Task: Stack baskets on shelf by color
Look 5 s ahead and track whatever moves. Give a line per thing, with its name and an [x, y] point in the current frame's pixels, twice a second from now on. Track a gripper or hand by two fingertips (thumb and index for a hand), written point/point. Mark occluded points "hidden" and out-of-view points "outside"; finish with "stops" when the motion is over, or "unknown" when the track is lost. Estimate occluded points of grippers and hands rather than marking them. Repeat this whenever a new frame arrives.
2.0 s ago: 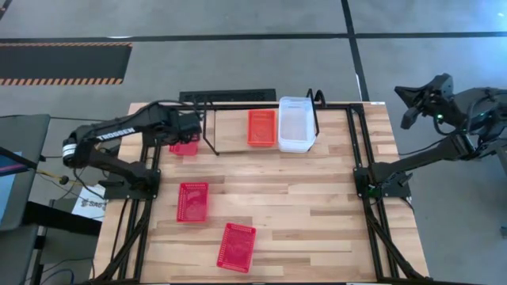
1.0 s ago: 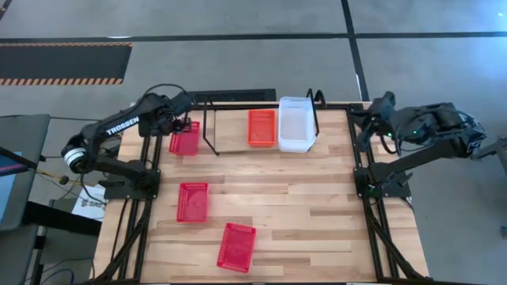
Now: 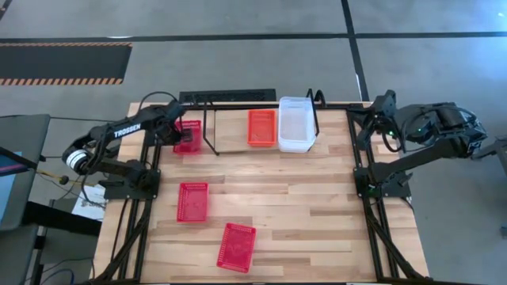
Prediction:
red plastic basket: [188, 137] [180, 119] [193, 84] [217, 100] [242, 116] [228, 121] [227, 120] [229, 120] [232, 121] [236, 122] [237, 135]
robot's left gripper: [176, 145]/[177, 145] [168, 127]/[168, 127] [183, 95]/[183, 95] [225, 113]/[225, 113] [230, 124]/[230, 124] [216, 129]/[216, 129] [214, 128]/[214, 128] [219, 129]/[219, 129] [220, 133]/[220, 133] [224, 131]/[224, 131] [230, 152]/[230, 152]
robot's right gripper: [345, 113]/[347, 110] [345, 113]/[347, 111] [347, 113]/[349, 110] [356, 110]/[358, 108] [367, 112]/[368, 110] [378, 110]/[379, 108] stops

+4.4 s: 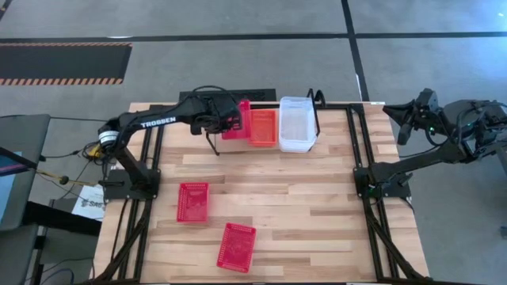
red plastic basket: [235, 120] [237, 132] [239, 145] [239, 148] [238, 149] [238, 148] [238, 144] [237, 139] stops
robot's left gripper: [223, 128]/[223, 128] [229, 148]/[229, 148] [226, 158]/[226, 158] [222, 155]/[222, 155] [226, 159]/[226, 159] [227, 160]/[227, 160] [227, 156]/[227, 156] [226, 147]/[226, 147] [223, 147]/[228, 146] [225, 139]/[231, 138] [224, 121]/[229, 122]
robot's right gripper: [381, 109]/[382, 106] [381, 110]/[383, 107] [381, 111]/[383, 108] [381, 111]/[383, 108] [381, 111]/[383, 108] [381, 111]/[383, 108] [381, 111]/[383, 109] [379, 117]/[380, 114] [379, 117]/[380, 114] [379, 117]/[380, 115] [346, 145]/[346, 145]

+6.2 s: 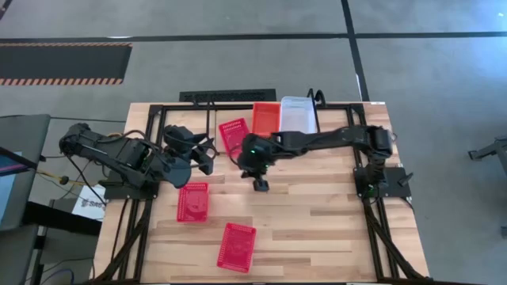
red plastic basket: [237, 139] [237, 139] [236, 136] [234, 127] stops
robot's left gripper: [208, 135]/[213, 138] [207, 136]/[212, 140] [206, 136]/[211, 140] [206, 136]/[211, 140] [205, 137]/[210, 140] [207, 145]/[212, 149] [209, 151]/[213, 157] [207, 161]/[210, 167] [201, 153]/[204, 160] stops
robot's right gripper: [241, 180]/[241, 180] [239, 169]/[239, 169] [232, 156]/[232, 156] [229, 144]/[229, 144] [239, 158]/[239, 158] [276, 185]/[276, 185] [265, 228]/[266, 227] [240, 218]/[243, 211] [242, 230]/[245, 222] [244, 234]/[248, 226] [247, 247]/[250, 240]

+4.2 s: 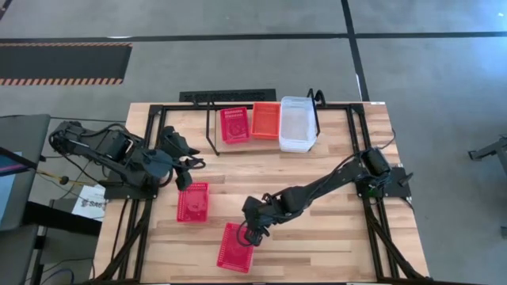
red plastic basket: [236, 247] [234, 251] [242, 258] [236, 246] [232, 208] [238, 160] [246, 113] [245, 106] [238, 117] [241, 118] [243, 119]
robot's left gripper: [200, 153]/[203, 159] [200, 152]/[203, 158] [199, 152]/[202, 158] [198, 152]/[201, 158] [199, 155]/[201, 162] [199, 156]/[201, 162] [197, 144]/[201, 149] [194, 130]/[199, 134] [191, 121]/[196, 125] [189, 117]/[195, 120] [190, 115]/[195, 118]
robot's right gripper: [246, 230]/[249, 223] [246, 240]/[249, 232] [246, 246]/[249, 239] [245, 237]/[245, 237] [246, 201]/[246, 201] [266, 148]/[266, 148] [257, 99]/[257, 99] [252, 102]/[252, 102] [240, 110]/[240, 110] [243, 104]/[243, 104] [247, 107]/[247, 107]

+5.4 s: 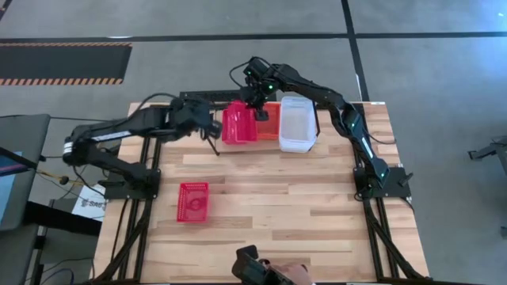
red plastic basket: [242, 120] [240, 118] [239, 120] [239, 121] [239, 121] [239, 122] [239, 121] [240, 121] [237, 123] [234, 126] [233, 127]
human hand: [270, 277]/[261, 263] [270, 276]/[262, 261] [269, 278]/[261, 264] [268, 279]/[260, 266] [267, 281]/[259, 268] [265, 281]/[259, 268] [264, 278]/[265, 265] [293, 275]/[298, 262] [356, 269]/[362, 256] [381, 258]/[388, 246] [379, 252]/[386, 241]
robot's left gripper: [207, 110]/[212, 113] [207, 107]/[212, 108] [215, 114]/[220, 114] [226, 112]/[231, 113] [227, 113]/[232, 114] [229, 116]/[229, 116] [228, 116]/[228, 116] [226, 119]/[226, 119] [223, 124]/[223, 124] [219, 129]/[219, 129] [219, 126]/[220, 126]
robot's right gripper: [244, 108]/[244, 108] [244, 105]/[244, 104] [243, 107]/[243, 107] [241, 105]/[241, 105] [239, 105]/[239, 104] [241, 108]/[241, 108] [241, 106]/[241, 102] [256, 86]/[256, 76] [298, 42]/[303, 32] [316, 39]/[322, 29] [311, 42]/[317, 33]

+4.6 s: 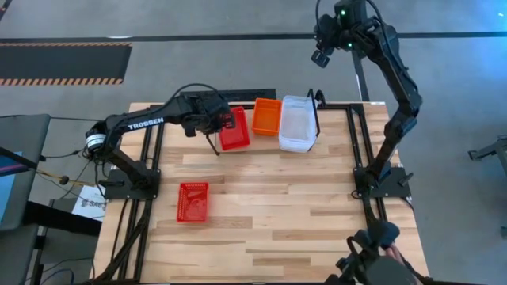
human hand: [380, 255]/[388, 244] [379, 252]/[385, 241] [379, 252]/[385, 241] [379, 252]/[385, 241] [378, 253]/[384, 242] [377, 255]/[382, 243] [375, 256]/[381, 245] [373, 255]/[379, 244] [366, 254]/[374, 242] [360, 255]/[368, 243] [360, 255]/[368, 243]
robot's left gripper: [219, 129]/[219, 129] [220, 125]/[222, 125] [219, 123]/[225, 123] [222, 124]/[224, 124] [221, 129]/[221, 129] [225, 131]/[225, 131] [203, 149]/[203, 149] [183, 181]/[183, 181] [180, 194]/[180, 194] [171, 199]/[180, 198] [185, 204]/[191, 203]
robot's right gripper: [314, 40]/[320, 31] [311, 42]/[317, 33] [311, 43]/[317, 34] [311, 43]/[317, 34] [311, 44]/[317, 35] [312, 44]/[317, 36] [312, 45]/[317, 37] [312, 49]/[317, 41] [308, 56]/[313, 49] [302, 56]/[307, 48] [302, 56]/[307, 48]

